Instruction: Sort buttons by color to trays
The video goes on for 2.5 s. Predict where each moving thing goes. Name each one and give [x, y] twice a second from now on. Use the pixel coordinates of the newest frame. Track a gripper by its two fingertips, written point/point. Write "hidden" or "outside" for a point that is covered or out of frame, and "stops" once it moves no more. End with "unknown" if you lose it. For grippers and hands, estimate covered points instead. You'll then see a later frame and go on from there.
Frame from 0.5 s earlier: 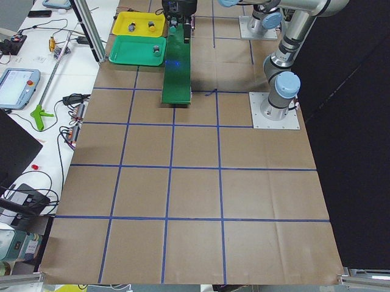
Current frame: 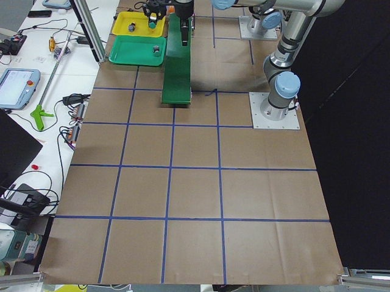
green push button: [152, 22] [150, 31] [148, 40] [145, 50] stops
robot's right gripper: [158, 25]/[152, 23] [148, 42]/[142, 40] [150, 33]/[136, 28] [161, 13]/[150, 5] outside outside

